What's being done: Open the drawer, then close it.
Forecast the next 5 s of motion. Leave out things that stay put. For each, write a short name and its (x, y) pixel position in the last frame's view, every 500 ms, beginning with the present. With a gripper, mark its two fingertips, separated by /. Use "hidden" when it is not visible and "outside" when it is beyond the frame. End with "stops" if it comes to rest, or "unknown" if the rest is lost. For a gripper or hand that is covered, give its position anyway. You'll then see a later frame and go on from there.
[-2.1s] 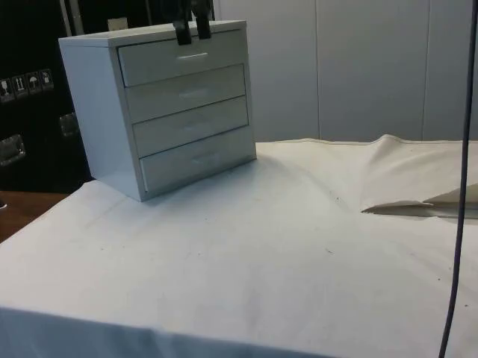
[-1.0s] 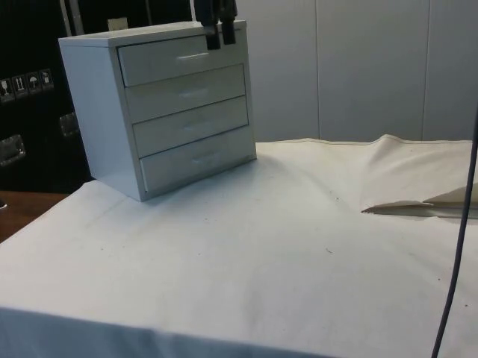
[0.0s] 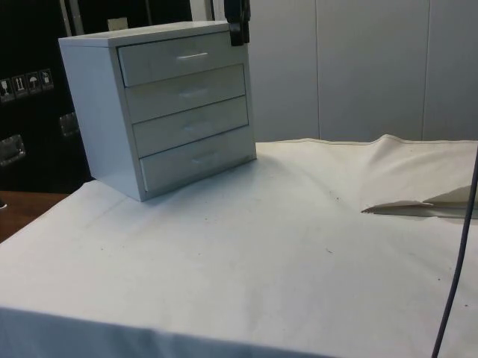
black robot gripper: (237, 45)/(244, 42) (238, 42)/(241, 40) (238, 40)/(238, 38) (237, 43)/(231, 38) (232, 54)/(223, 46) (234, 56)/(221, 46) (234, 57)/(218, 46) (229, 59)/(211, 45) (226, 60)/(206, 42) (222, 59)/(200, 39) (218, 60)/(196, 37)

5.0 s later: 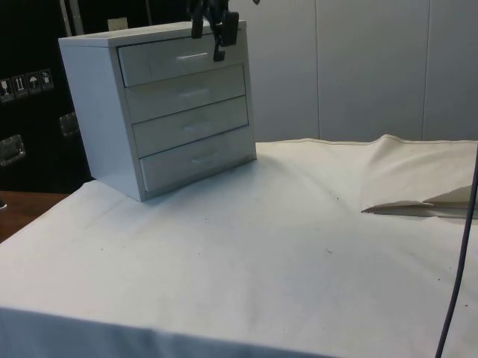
white drawer with handle: (184, 57) (184, 57) (184, 57) (184, 57) (184, 57) (184, 57) (184, 58) (185, 56) (187, 53) (191, 54) (196, 57)
black robot gripper: (218, 60)/(196, 37) (214, 62)/(191, 37) (214, 66)/(190, 41) (216, 70)/(193, 47) (213, 73)/(193, 53) (210, 76)/(193, 59) (205, 75)/(194, 64) (200, 67)/(197, 62) (202, 62)/(199, 57) (209, 63)/(206, 59) (222, 66)/(219, 62)

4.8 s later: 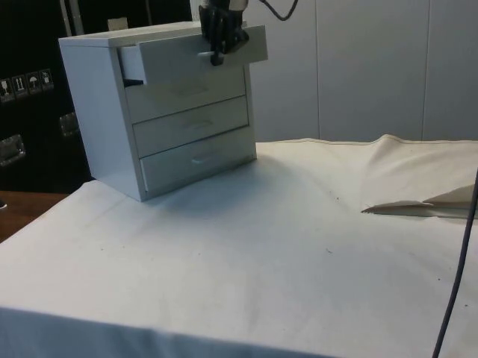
white drawer with handle: (193, 55) (199, 59) (202, 61) (205, 62) (208, 63) (208, 63) (208, 65) (208, 67) (208, 69) (207, 73) (206, 78)
black robot gripper: (217, 64)/(214, 60) (229, 70)/(227, 65) (235, 73)/(232, 68) (241, 73)/(239, 69) (245, 75)/(243, 70) (246, 75)/(243, 70) (246, 75)/(242, 69) (247, 76)/(240, 66) (247, 77)/(237, 64) (257, 83)/(233, 52) (272, 89)/(243, 50)

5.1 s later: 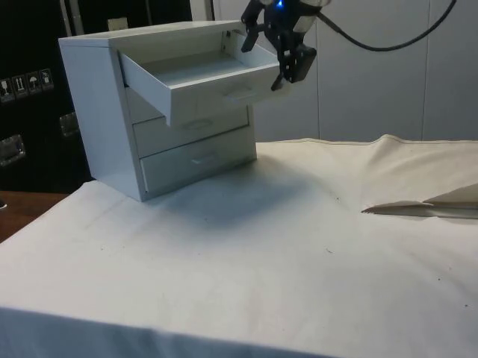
black robot gripper: (275, 89)/(246, 51) (283, 106)/(252, 68) (287, 120)/(256, 83) (285, 121)/(258, 88) (276, 117)/(265, 103) (272, 113)/(269, 110) (273, 115)/(270, 112) (271, 114)/(268, 111) (268, 113)/(265, 110) (265, 108)/(262, 105) (261, 104)/(258, 101)

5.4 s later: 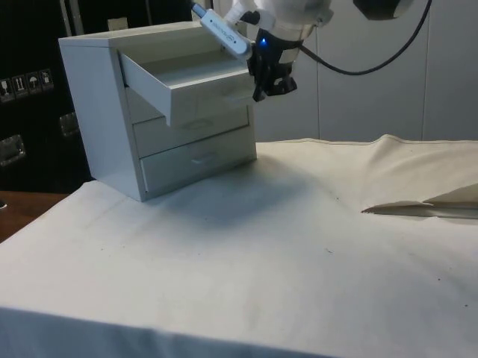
white drawer with handle: (205, 79) (205, 79) (205, 79) (205, 78) (203, 74) (200, 66) (198, 61) (194, 60) (192, 60) (190, 59) (187, 58)
black robot gripper: (258, 101)/(255, 98) (253, 96)/(250, 93) (248, 92)/(245, 89) (242, 87)/(239, 84) (236, 76)/(233, 73) (230, 62)/(227, 59) (224, 54)/(221, 51) (216, 52)/(213, 49) (211, 51)/(208, 48) (206, 52)/(204, 49) (198, 52)/(196, 49)

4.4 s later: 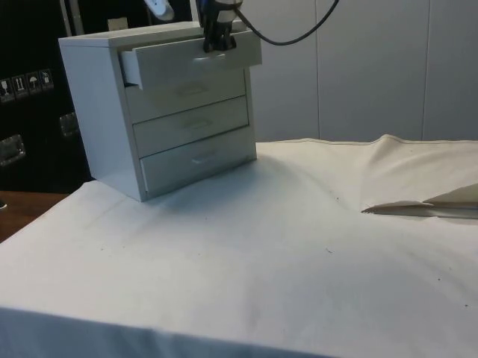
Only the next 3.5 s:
black robot gripper: (208, 52)/(205, 49) (200, 52)/(198, 49) (192, 52)/(190, 49) (189, 51)/(187, 48) (199, 51)/(196, 48) (210, 48)/(208, 46) (219, 44)/(217, 41) (228, 40)/(226, 37)

